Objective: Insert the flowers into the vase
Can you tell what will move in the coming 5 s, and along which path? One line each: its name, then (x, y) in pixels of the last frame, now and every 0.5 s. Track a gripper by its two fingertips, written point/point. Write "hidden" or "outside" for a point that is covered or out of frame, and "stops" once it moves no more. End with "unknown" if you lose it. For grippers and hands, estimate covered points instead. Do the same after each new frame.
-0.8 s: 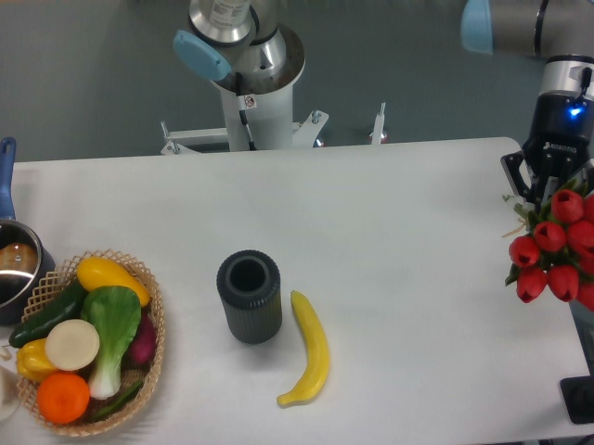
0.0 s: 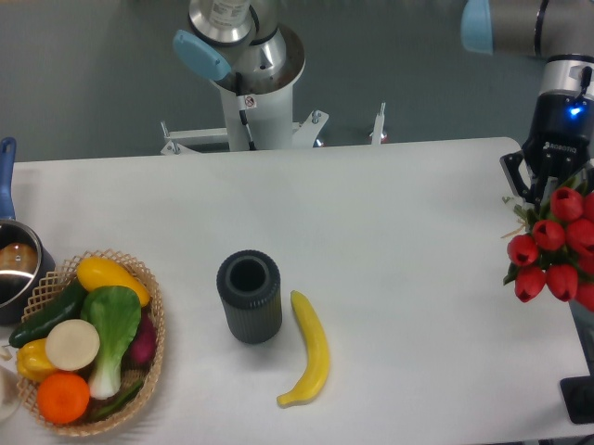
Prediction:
red tulip bouquet: (559, 244) (517, 273) (415, 291) (315, 273) (238, 244) (212, 207) (221, 192) (230, 207) (233, 222) (238, 232) (246, 239)
gripper: (541, 232)/(533, 230) (513, 255)/(505, 253) (416, 293)/(409, 288) (325, 299)/(318, 293) (259, 281)/(253, 274) (223, 255)/(218, 248) (231, 246)/(226, 240) (239, 256)/(234, 250) (239, 267)/(234, 260) (242, 270)/(235, 262) (250, 278)/(241, 267)

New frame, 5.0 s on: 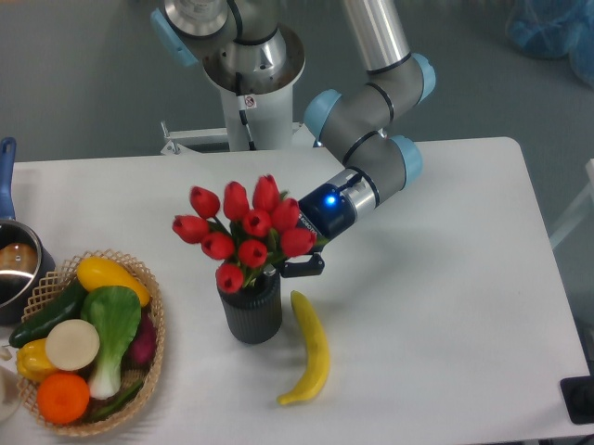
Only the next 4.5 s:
red tulip bouquet: (246, 239) (277, 236) (265, 248) (250, 250) (234, 253) (226, 255) stops
gripper: (250, 278)/(241, 267) (257, 282)/(240, 263) (267, 286)/(237, 251) (272, 285)/(234, 242) (273, 283)/(234, 241) (284, 263)/(245, 226) (402, 236)/(351, 212) (561, 157)/(498, 154) (592, 113)/(529, 114) (579, 77)/(519, 67)

